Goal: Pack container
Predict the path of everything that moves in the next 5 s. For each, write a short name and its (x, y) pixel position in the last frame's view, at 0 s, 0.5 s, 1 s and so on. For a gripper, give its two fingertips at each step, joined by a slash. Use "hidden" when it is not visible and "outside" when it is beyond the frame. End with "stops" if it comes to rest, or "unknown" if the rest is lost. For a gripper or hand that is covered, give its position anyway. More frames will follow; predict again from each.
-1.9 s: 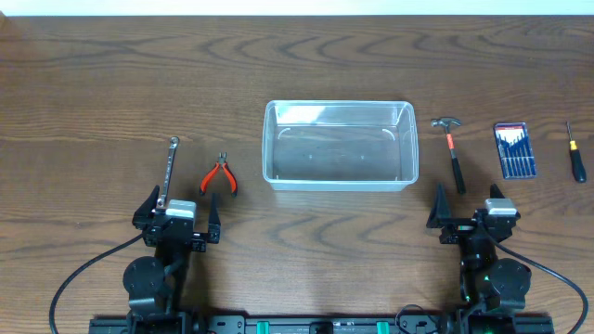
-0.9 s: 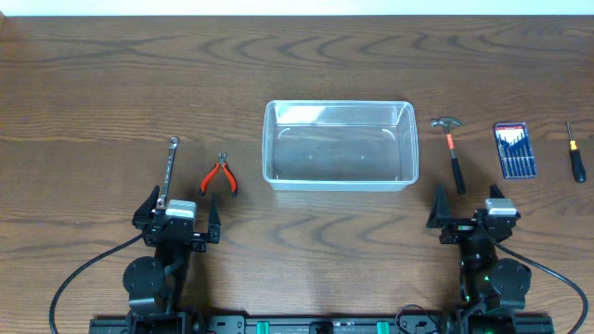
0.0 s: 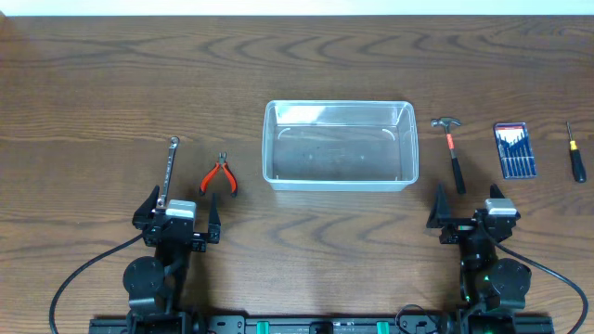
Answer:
robot's right gripper: (440, 185)/(490, 185) (440, 185)/(490, 185) (441, 185)/(492, 186) (472, 176)/(528, 185) (541, 138)/outside (563, 114)/outside outside outside (577, 129)/outside (569, 136)/outside (568, 144)/outside

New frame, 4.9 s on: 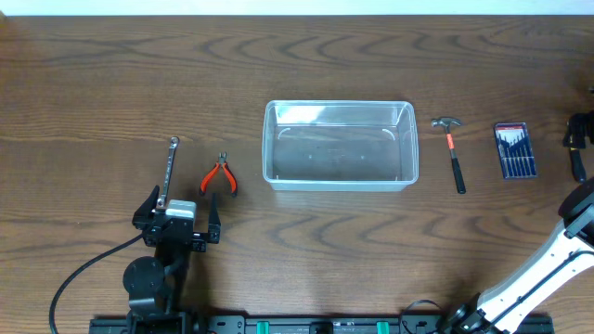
robot's right gripper: (569, 143)/outside (556, 153)/outside (559, 151)/outside (560, 151)/outside (556, 152)/outside (551, 151)/(592, 150) (551, 152)/(592, 152) (556, 153)/(591, 154) (566, 153)/(586, 153) (568, 155)/(582, 156) (571, 155)/(579, 156)

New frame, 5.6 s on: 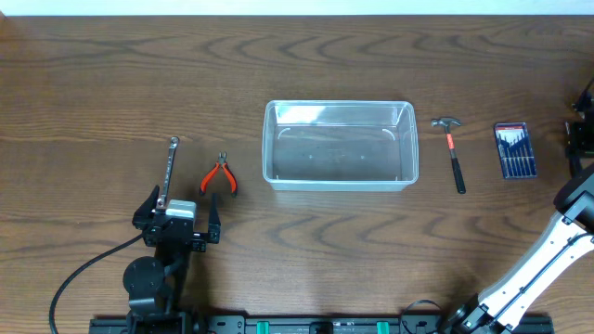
black and yellow screwdriver: (574, 156) (583, 146) (564, 82) (460, 65) (366, 83) (337, 123) (340, 139) (339, 146) (342, 152) (345, 156) (348, 159)
robot's right gripper: (573, 155)/(578, 156) (584, 144)/(590, 144) (565, 81)/(571, 80) (443, 48)/(447, 45) (345, 88)/(347, 83) (332, 126)/(333, 122) (336, 144)/(338, 139) (335, 148)/(337, 144) (338, 159)/(339, 154) (347, 156)/(348, 152) (350, 160)/(354, 150)

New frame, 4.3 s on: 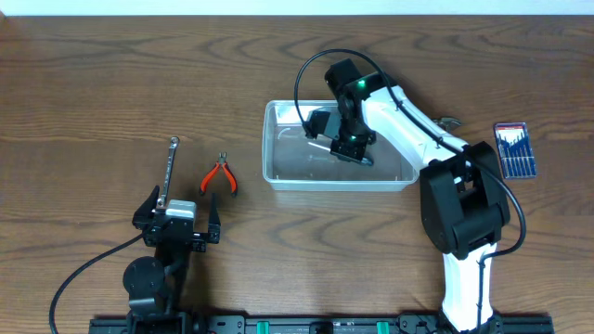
robot's right gripper: (341, 157)/(343, 153) (351, 158)/(353, 153) (349, 162)/(354, 148) (337, 132)/(354, 99) (383, 71)/(420, 32) (506, 64)/(565, 49) (544, 62)/outside (525, 81)/(574, 68) (520, 102)/(567, 95) (525, 112)/(569, 113) (509, 125)/(551, 130)

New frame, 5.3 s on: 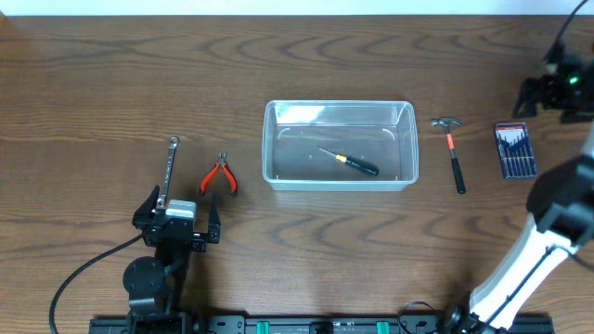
robot's right gripper: (520, 113)/(567, 117) (531, 120)/(581, 118) (529, 115)/(579, 109) (515, 127)/(560, 123) (507, 136)/(550, 136) (502, 139)/(544, 138) (498, 149)/(538, 148) (499, 147)/(540, 146) (499, 148)/(540, 146) (496, 147)/(538, 144) (491, 156)/(531, 153)

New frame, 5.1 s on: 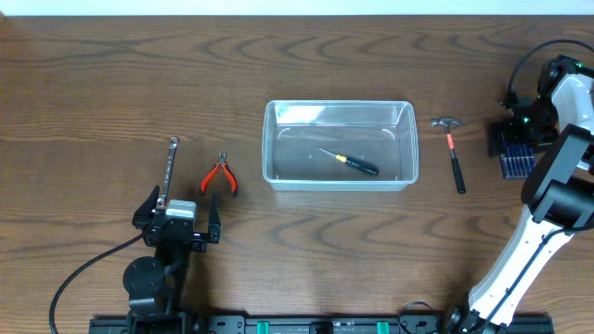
blue precision screwdriver set: (515, 150) (515, 150) (514, 151) (513, 152) (512, 152) (512, 152) (512, 153) (515, 131) (470, 108) (414, 87) (369, 70)
robot's right gripper: (491, 155)/(531, 152) (491, 153)/(531, 150) (493, 151)/(529, 149) (495, 152)/(527, 150) (497, 153)/(526, 151) (497, 153)/(525, 151) (497, 153)/(525, 151) (499, 131)/(528, 128) (483, 87)/(514, 78) (411, 65)/(439, 46) (340, 89)/(360, 62)

